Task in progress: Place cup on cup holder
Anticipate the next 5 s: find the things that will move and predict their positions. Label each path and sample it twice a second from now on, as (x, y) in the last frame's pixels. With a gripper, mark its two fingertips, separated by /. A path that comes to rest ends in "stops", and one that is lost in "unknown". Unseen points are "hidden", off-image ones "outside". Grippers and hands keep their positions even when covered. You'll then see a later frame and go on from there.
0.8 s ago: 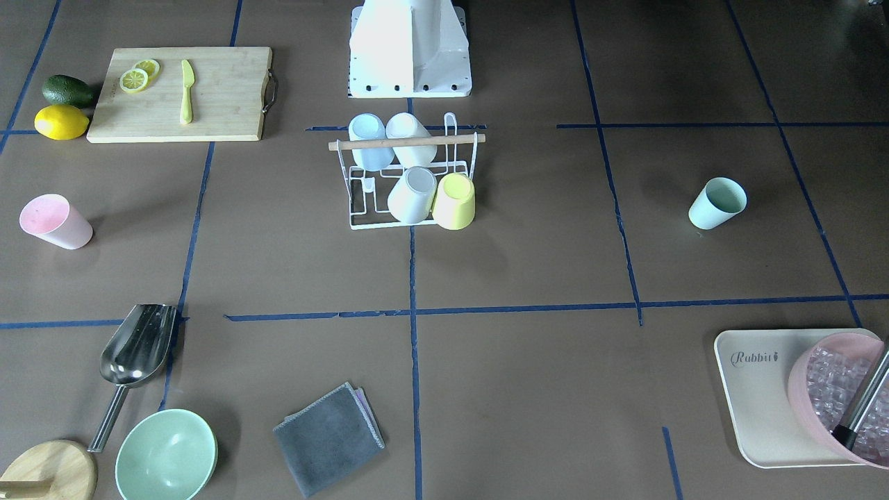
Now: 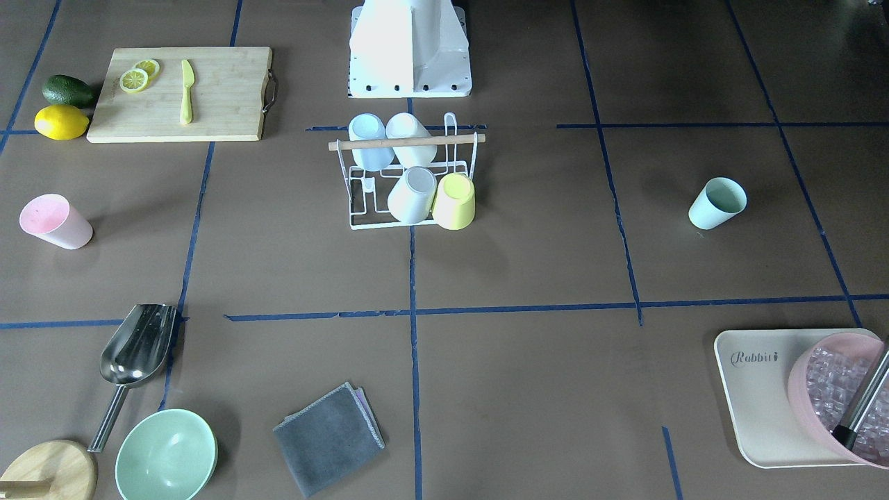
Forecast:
robot's left gripper: outside outside outside/(842, 177) (834, 199)/(778, 180) (762, 205)/(709, 188) (746, 226)/(694, 210) (748, 239)/(697, 226) (742, 236)/(694, 225) (743, 230)/(695, 222) (739, 220)/(692, 214) (731, 210)/(685, 206)
robot's right gripper: outside outside outside outside outside outside (16, 281)/outside (56, 261)/(2, 263) (61, 245)/(8, 248) (69, 237)/(17, 242) (77, 232)/(26, 237)

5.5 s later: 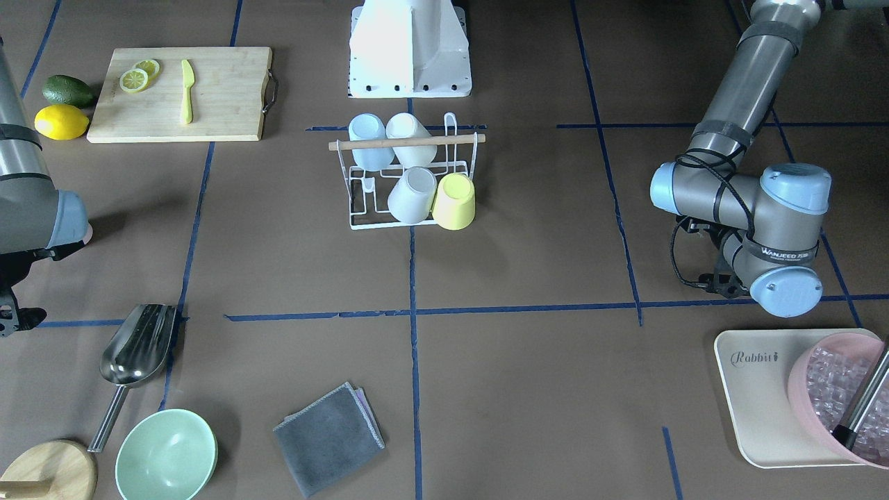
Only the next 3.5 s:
mint green cup: hidden hidden hidden hidden hidden (647, 201) (601, 209) (574, 195)
pink cup: (56, 221) hidden hidden hidden hidden (7, 250) (27, 269) (53, 284)
robot's left gripper: (733, 206)/(687, 203) (733, 204)/(686, 201) (724, 197)/(690, 195) (729, 195)/(692, 190) (702, 196)/(666, 180) (665, 214)/(631, 188) (609, 235)/(582, 199) (566, 219)/(549, 178)
robot's right gripper: (84, 227)/(34, 232) (90, 222)/(41, 228) (90, 219)/(42, 225) (82, 220)/(47, 225) (46, 234)/(7, 241) (30, 242)/outside (63, 255)/(29, 290) (99, 268)/(74, 312)

